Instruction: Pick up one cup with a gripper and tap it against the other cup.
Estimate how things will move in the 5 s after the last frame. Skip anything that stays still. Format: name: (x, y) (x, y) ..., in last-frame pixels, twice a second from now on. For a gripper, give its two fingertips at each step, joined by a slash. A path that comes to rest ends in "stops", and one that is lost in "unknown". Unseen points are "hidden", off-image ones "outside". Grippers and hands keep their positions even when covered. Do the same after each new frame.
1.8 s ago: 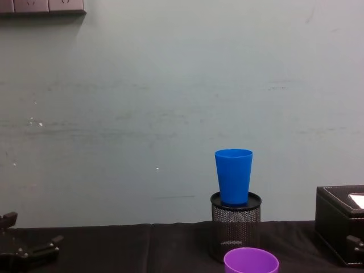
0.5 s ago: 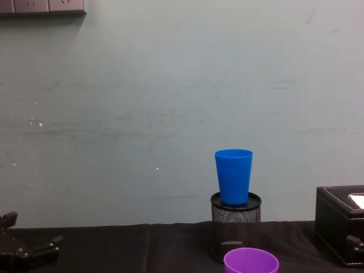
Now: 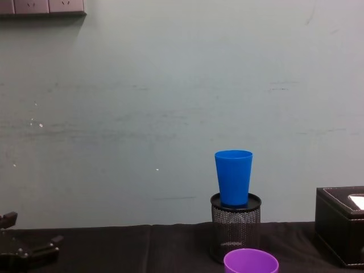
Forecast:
purple plastic cup: (251, 271) (251, 271) (251, 271) (251, 271) (251, 271) (251, 271) (256, 265) (250, 221) (243, 196) (245, 185) (245, 185)
right gripper: (362, 253)/(363, 239) (280, 272)/(312, 266) (245, 272)/(278, 259) (230, 272)/(263, 252) (227, 272)/(258, 252) (230, 272)/(256, 252) (235, 266)/(262, 241) (229, 206)/(257, 189) (221, 178)/(254, 164) (224, 167)/(250, 154) (224, 167)/(250, 154)

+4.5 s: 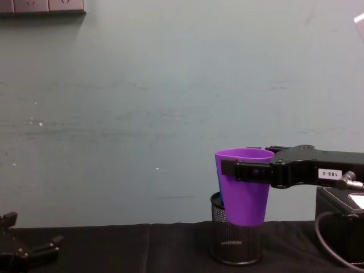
purple plastic cup: (245, 185) (245, 185) (245, 185) (245, 185) (245, 185) (245, 185) (245, 185) (243, 185) (240, 187) (237, 189) (235, 184)
right gripper: (224, 167)/(250, 154) (224, 167)/(250, 154) (224, 167)/(250, 154) (224, 167)/(250, 154) (224, 167)/(250, 154) (224, 167)/(250, 154) (224, 167)/(250, 154) (222, 168)/(248, 155) (220, 171)/(245, 159) (217, 174)/(242, 163) (216, 169)/(241, 160)

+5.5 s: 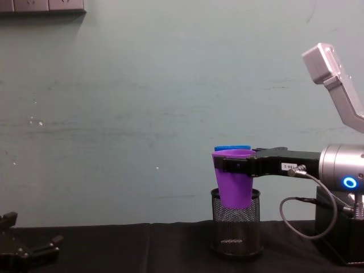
purple plastic cup: (234, 177) (235, 178) (235, 178) (235, 178) (235, 178) (235, 177) (235, 174) (234, 170) stops
right gripper: (216, 163)/(240, 154) (216, 163)/(240, 154) (216, 163)/(240, 155) (216, 163)/(241, 155) (216, 163)/(241, 155) (216, 162)/(241, 154) (216, 159)/(240, 150) (216, 154)/(240, 147) stops

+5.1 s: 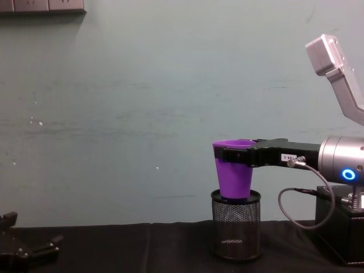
purple plastic cup: (235, 168) (235, 168) (235, 168) (235, 168) (235, 168) (230, 161) (238, 180) (252, 224) (256, 256) (254, 267) (255, 269)
right gripper: (216, 152)/(240, 144) (216, 152)/(240, 144) (216, 152)/(240, 144) (216, 152)/(240, 144) (216, 152)/(240, 144) (211, 146)/(235, 137) (217, 164)/(244, 153) (229, 210)/(259, 195) (233, 249)/(263, 231) (231, 265)/(263, 245) (232, 256)/(267, 235)

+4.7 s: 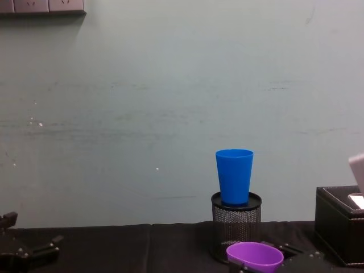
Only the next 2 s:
right gripper: (231, 267)/(263, 247) (233, 249)/(269, 227) (235, 230)/(276, 208) (286, 220)/(332, 207) (303, 238)/(350, 227)

